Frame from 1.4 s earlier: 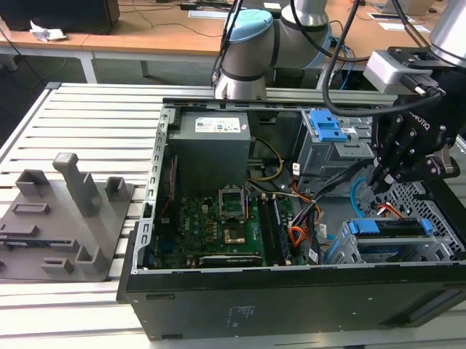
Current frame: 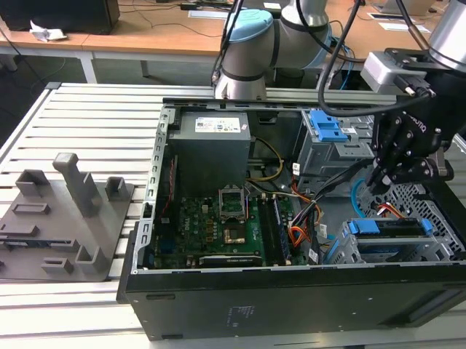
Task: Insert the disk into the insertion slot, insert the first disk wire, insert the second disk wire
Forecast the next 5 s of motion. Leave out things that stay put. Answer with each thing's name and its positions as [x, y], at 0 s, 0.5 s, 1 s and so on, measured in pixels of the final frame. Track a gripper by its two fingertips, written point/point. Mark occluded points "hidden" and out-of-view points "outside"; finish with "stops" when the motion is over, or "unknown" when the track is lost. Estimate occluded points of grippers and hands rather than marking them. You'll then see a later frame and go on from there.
blue SATA cable: [357, 196] [358, 197] [358, 198] [359, 199] [360, 200] [363, 201] [367, 202] stops
gripper: [375, 186]/[377, 189] [374, 187]/[376, 190] [374, 191]/[376, 195] [378, 197]/[379, 201] [382, 205]/[384, 209] [386, 208]/[387, 211] [392, 212]/[394, 215] [392, 213]/[394, 217] [392, 214]/[394, 218] stops

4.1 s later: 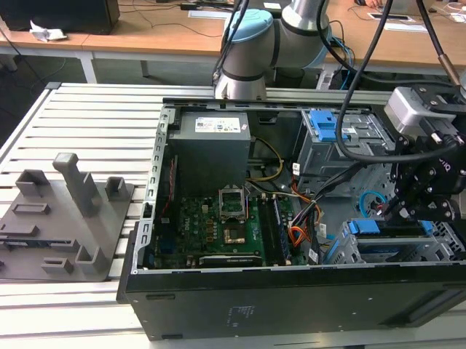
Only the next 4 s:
gripper: [392, 214]/[394, 218] [392, 216]/[394, 220] [391, 217]/[393, 221] [391, 214]/[395, 223] [397, 206]/[402, 215] [400, 202]/[404, 211] [402, 199]/[407, 208] [403, 199]/[407, 207] [405, 203]/[405, 203]

